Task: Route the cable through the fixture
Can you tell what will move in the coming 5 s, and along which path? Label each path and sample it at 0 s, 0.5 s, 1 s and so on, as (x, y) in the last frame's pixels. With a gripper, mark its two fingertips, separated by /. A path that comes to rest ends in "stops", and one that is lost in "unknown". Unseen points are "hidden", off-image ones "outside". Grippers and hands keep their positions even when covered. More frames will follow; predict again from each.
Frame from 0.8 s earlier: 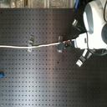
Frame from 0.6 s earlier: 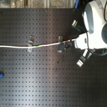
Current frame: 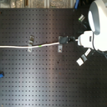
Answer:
white cable: (47, 45) (49, 45) (50, 45) (50, 45) (50, 45) (49, 45) (48, 45) (48, 45) (48, 45) (49, 45) (49, 45)
robot's right gripper: (90, 45)/(91, 45) (92, 51)/(93, 51) (93, 48)/(94, 48) (94, 47)/(95, 47) (92, 46)/(93, 46) (91, 45)/(92, 45) (88, 46)/(88, 46) (88, 44)/(88, 44) (89, 45)/(90, 45) (91, 43)/(92, 43) (90, 43)/(91, 43)

